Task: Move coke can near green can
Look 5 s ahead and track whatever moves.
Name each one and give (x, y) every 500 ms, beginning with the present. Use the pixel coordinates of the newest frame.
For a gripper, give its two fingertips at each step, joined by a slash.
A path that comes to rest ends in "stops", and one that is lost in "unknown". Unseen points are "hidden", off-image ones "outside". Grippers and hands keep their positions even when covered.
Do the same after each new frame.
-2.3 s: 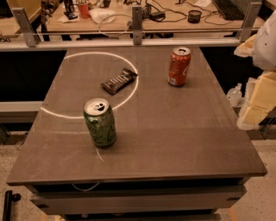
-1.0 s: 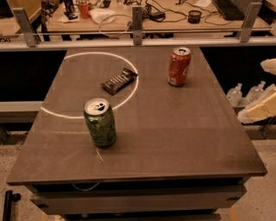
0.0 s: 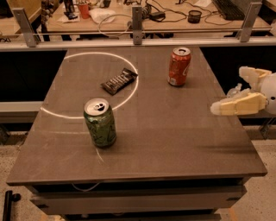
white robot gripper with yellow fingers: (212, 109)/(241, 70) (204, 110)/(236, 74) (196, 111)/(231, 78) (194, 110)/(230, 76) (188, 104)/(225, 74) (181, 95)/(220, 70) (174, 88)/(213, 66) (168, 87)/(204, 66) (165, 84)/(199, 63) (165, 81)/(196, 60) (167, 77)/(192, 61)

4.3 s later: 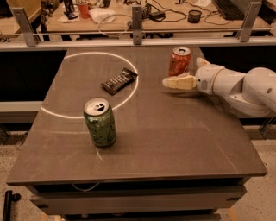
red coke can: (179, 67) (180, 66) (181, 64) (180, 63) (176, 65) (171, 67) (167, 68) (161, 70) (156, 78) (153, 86) (150, 94)
white robot gripper with yellow fingers: (164, 82)/(198, 60) (166, 79)/(194, 61) (168, 75)/(189, 61) (169, 72)/(185, 61) (164, 74)/(180, 63) (159, 77)/(175, 66) (155, 77)/(170, 67) (150, 80)/(164, 69) (145, 90)/(159, 74) (142, 101)/(156, 81) (139, 111)/(153, 87)

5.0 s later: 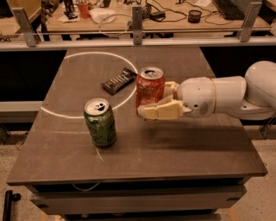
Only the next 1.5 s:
red coke can: (150, 94) (145, 102) (139, 109) (135, 113)
white robot gripper with yellow fingers: (139, 111)/(153, 87) (134, 119)/(147, 94) (129, 125)/(142, 100) (126, 128)/(138, 103)

